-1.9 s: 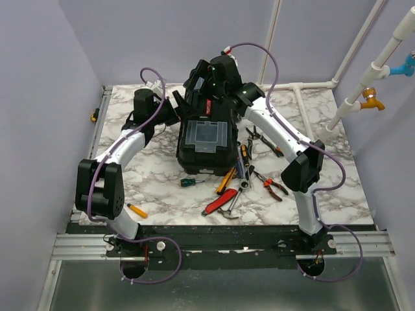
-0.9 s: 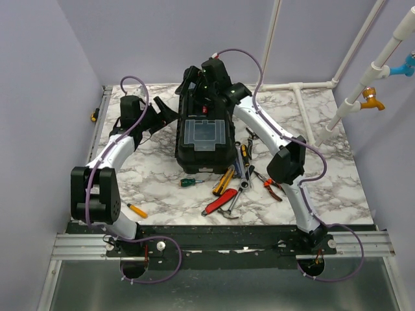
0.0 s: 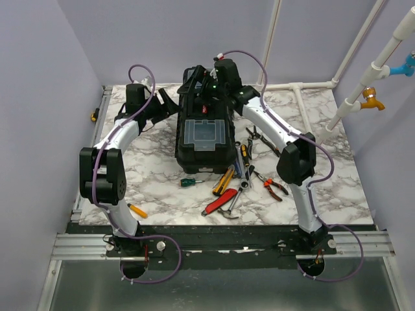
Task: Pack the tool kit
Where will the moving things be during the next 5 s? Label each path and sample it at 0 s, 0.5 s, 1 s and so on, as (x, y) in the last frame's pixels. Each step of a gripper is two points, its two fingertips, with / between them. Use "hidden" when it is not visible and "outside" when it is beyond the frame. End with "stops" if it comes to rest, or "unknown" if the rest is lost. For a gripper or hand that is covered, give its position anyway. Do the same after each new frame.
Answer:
robot's left gripper: (170, 115)/(181, 108) (169, 114)/(180, 107) (164, 96)/(178, 88) (165, 112)/(179, 101) (164, 112)/(164, 112) (177, 109)/(177, 109) (185, 102)/(185, 102) (187, 101)/(187, 101) (190, 96)/(190, 96) (180, 99)/(180, 98) (179, 99)/(179, 99)
robot's right gripper: (177, 93)/(192, 103) (189, 86)/(195, 99) (184, 96)/(187, 108) (180, 93)/(191, 102) (185, 101)/(185, 101) (195, 105)/(195, 105) (197, 104)/(197, 104) (181, 106)/(184, 108) (188, 97)/(204, 107) (222, 86)/(226, 98) (215, 85)/(218, 97)

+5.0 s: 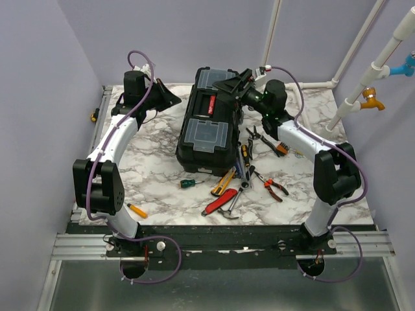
robot's left gripper: (179, 99)/(179, 99) (181, 108)/(181, 108) (187, 111)/(187, 111) (188, 111)/(188, 111) (188, 111)/(188, 111) (189, 111)/(189, 111) (189, 111)/(189, 111) (189, 109)/(189, 109) (188, 109)/(188, 109) (186, 109)/(186, 108) (174, 106)/(182, 103)
robot's right gripper: (214, 84)/(218, 96) (194, 80)/(208, 96) (189, 88)/(205, 103) (188, 88)/(202, 103) (185, 84)/(199, 99) (186, 90)/(203, 104) (184, 92)/(202, 104) (185, 90)/(200, 103) (193, 83)/(200, 98) (200, 80)/(202, 95) (202, 81)/(201, 96)

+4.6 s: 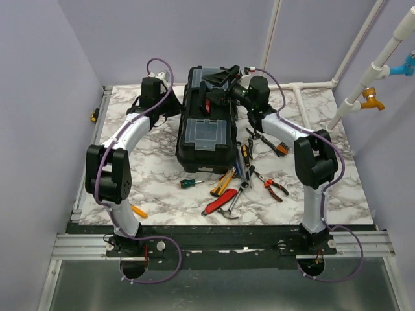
black toolbox: (207, 121) (204, 123) (200, 126) (200, 126) (202, 119) (202, 118) (202, 117) (202, 116) (201, 115) (199, 113) (196, 112)
robot's left gripper: (185, 109)/(186, 109) (174, 103)/(182, 100) (185, 103)/(197, 97) (197, 98)/(203, 95) (205, 92)/(210, 89) (203, 90)/(206, 88) (199, 88)/(202, 84) (199, 85)/(200, 81) (196, 82)/(197, 78) (192, 82)/(194, 78) (179, 82)/(188, 74)
robot's right gripper: (202, 79)/(202, 95) (200, 83)/(200, 97) (195, 86)/(195, 100) (192, 88)/(194, 101) (201, 84)/(210, 96) (240, 90)/(250, 103) (237, 104)/(248, 114) (238, 115)/(238, 115) (229, 118)/(229, 118) (222, 114)/(222, 114) (216, 110)/(217, 110)

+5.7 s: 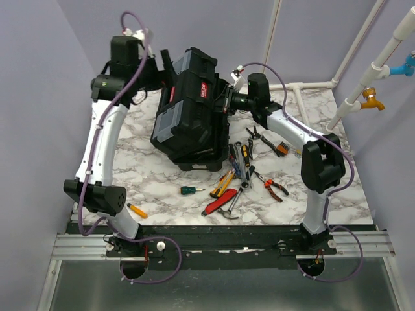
black toolbox: (193, 111) (193, 111) (193, 111) (187, 111) (180, 111) (173, 114) (166, 117) (169, 119) (169, 119) (171, 119) (190, 121)
robot's left gripper: (153, 81)/(176, 78) (184, 88)/(210, 97) (194, 104)/(215, 118) (190, 109)/(209, 123) (178, 114)/(197, 128) (151, 111)/(174, 119) (141, 108)/(165, 115) (144, 108)/(169, 113) (116, 92)/(139, 85) (132, 112)/(147, 100) (168, 125)/(182, 117)
robot's right gripper: (205, 110)/(206, 110) (204, 109)/(205, 110) (203, 110)/(204, 111) (201, 111)/(202, 111) (200, 113)/(200, 113) (206, 126)/(206, 127) (210, 140)/(211, 140) (206, 135)/(214, 139) (204, 132)/(213, 140) (192, 125)/(200, 133) (219, 102)/(227, 114)

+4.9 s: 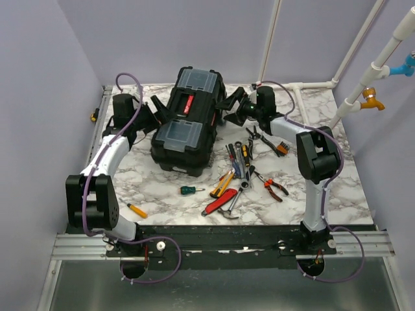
black toolbox: (189, 121) (200, 121) (200, 121) (204, 122) (212, 124) (211, 124) (209, 124) (205, 126) (204, 127) (206, 126) (209, 124)
robot's left gripper: (162, 123)/(176, 115) (171, 123)/(184, 114) (162, 99)/(171, 88) (180, 100)/(182, 96) (191, 105)/(191, 105) (190, 102)/(190, 102) (184, 104)/(189, 99) (183, 99)/(196, 92) (194, 100)/(206, 93) (200, 95)/(208, 89) (202, 96)/(213, 89)
robot's right gripper: (216, 106)/(224, 118) (203, 81)/(218, 88) (183, 94)/(201, 100) (180, 94)/(199, 99) (183, 101)/(203, 104) (187, 92)/(199, 101) (203, 84)/(204, 94) (199, 90)/(199, 98) (198, 90)/(199, 99) (199, 91)/(202, 97) (203, 89)/(208, 96)

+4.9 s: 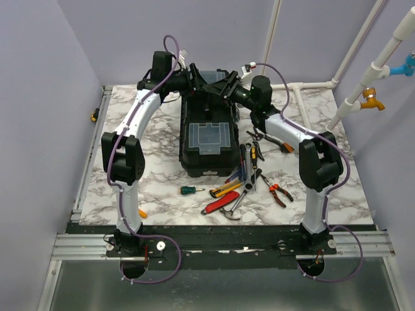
black toolbox: (209, 124) (209, 124) (209, 124) (208, 123) (206, 121) (202, 118) (199, 117) (197, 116) (196, 115) stops
robot's left gripper: (204, 94)/(212, 89) (197, 99)/(210, 93) (205, 101)/(213, 97) (206, 102)/(210, 100) (201, 97)/(205, 94) (190, 91)/(193, 89) (184, 88)/(186, 85) (181, 87)/(183, 84) (175, 86)/(178, 80) (162, 86)/(172, 77) (172, 90)/(196, 91)
robot's right gripper: (203, 89)/(206, 96) (198, 91)/(204, 99) (209, 94)/(216, 103) (240, 97)/(249, 108) (240, 111)/(252, 120) (237, 118)/(246, 125) (230, 113)/(234, 116) (223, 113)/(224, 113) (214, 113)/(215, 113) (211, 115)/(212, 115) (209, 114)/(209, 114)

